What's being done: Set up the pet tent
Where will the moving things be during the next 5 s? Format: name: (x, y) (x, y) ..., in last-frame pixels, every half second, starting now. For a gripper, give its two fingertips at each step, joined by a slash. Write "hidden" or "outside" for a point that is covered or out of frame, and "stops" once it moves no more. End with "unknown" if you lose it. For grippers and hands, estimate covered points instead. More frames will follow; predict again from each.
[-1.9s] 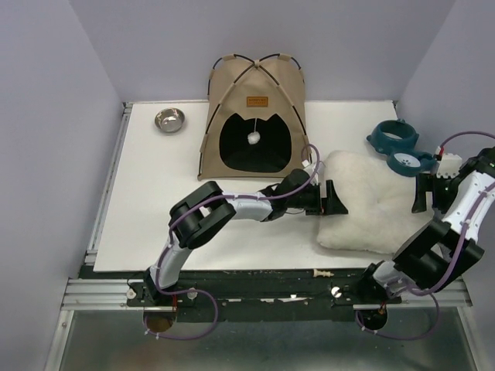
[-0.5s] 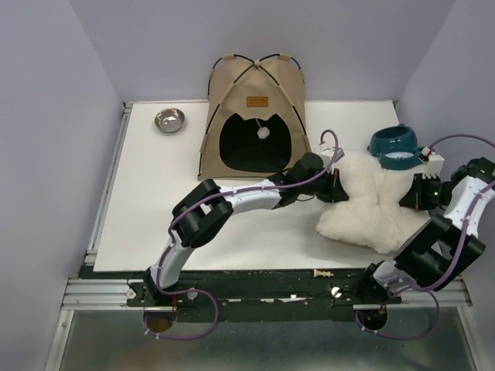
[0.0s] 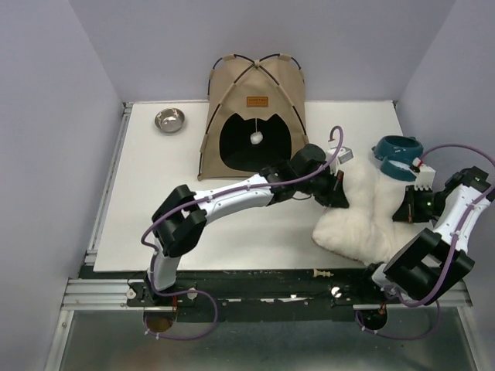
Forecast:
white fluffy cushion: (369, 212) (350, 222) (334, 224) (293, 210) (256, 196) (250, 182) (254, 177) (255, 162) (262, 165) stops
tan pet tent: (254, 120) (254, 120) (254, 120) (254, 120) (255, 120) (255, 120) (249, 118) (257, 122) (266, 127) stops
teal pet feeder stand: (398, 158) (382, 166) (374, 165) stops
robot's left gripper: (350, 205)/(350, 205) (345, 206)/(345, 206) (347, 217)/(347, 217) (278, 201)/(278, 201) (237, 187)/(237, 187) (233, 184)/(233, 184) (237, 175)/(237, 175) (233, 151)/(233, 151) (234, 149)/(234, 149) (221, 139)/(241, 148) (215, 180)/(232, 186)
robot's right gripper: (393, 218)/(393, 218) (369, 235)/(369, 235) (341, 229)/(341, 229) (321, 217)/(321, 217) (284, 198)/(284, 198) (258, 170)/(258, 170) (257, 164)/(257, 164) (261, 159)/(272, 139) (280, 165)/(291, 144) (310, 202)/(325, 183) (304, 199)/(317, 186)

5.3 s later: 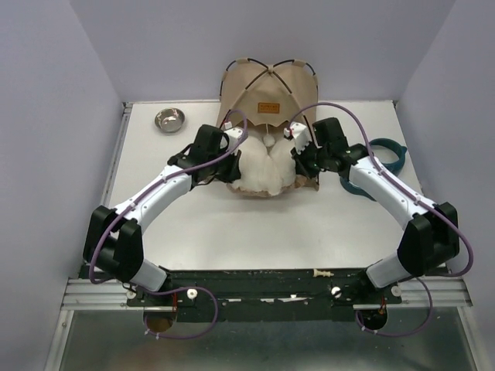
white fluffy cushion: (264, 164) (265, 151) stops
steel bowl: (169, 120) (169, 120) (169, 120) (169, 120) (169, 120) hidden hidden (171, 134) (230, 183) (271, 225) (270, 225)
robot's left gripper: (241, 176)/(241, 176) (248, 143)/(248, 143) (237, 149)/(252, 161) (239, 134)/(256, 151) (171, 106)/(193, 117) (160, 115)/(174, 131) (165, 121)/(170, 133) (168, 140)/(168, 140) (223, 210)/(223, 210) (256, 234)/(256, 234) (257, 234)/(257, 234)
robot's right gripper: (296, 171)/(296, 171) (289, 140)/(289, 140) (285, 156)/(297, 140) (285, 171)/(294, 149) (270, 174)/(277, 155) (285, 184)/(295, 159) (306, 171)/(322, 150) (310, 177)/(325, 152) (306, 208)/(303, 174) (298, 250)/(284, 225) (291, 252)/(280, 232)

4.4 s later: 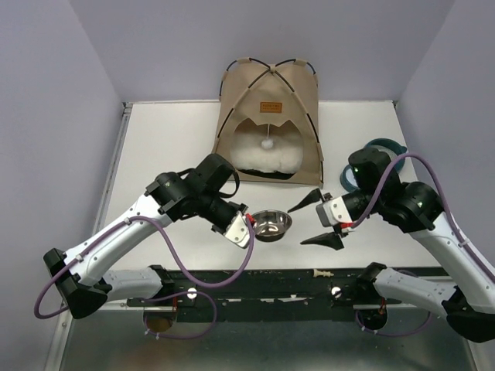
steel bowl: (271, 225) (270, 225) (269, 224) (268, 224) (290, 212) (339, 180) (389, 148) (390, 148) (388, 152) stops
robot's left gripper: (253, 236)/(253, 236) (257, 234)/(257, 234) (256, 237)/(256, 237) (255, 236)/(255, 236) (258, 200)/(247, 231) (229, 144)/(240, 162) (221, 138)/(236, 146) (216, 145)/(232, 153) (212, 153)/(229, 161) (198, 134)/(217, 139) (177, 163)/(201, 171)
robot's right gripper: (300, 242)/(288, 212) (290, 250)/(281, 234) (286, 245)/(276, 224) (283, 235)/(282, 234) (292, 235)/(292, 235) (339, 192)/(339, 192) (381, 149)/(381, 149) (381, 144)/(381, 144) (366, 160)/(378, 154) (363, 133)/(383, 123) (325, 170)/(344, 157)

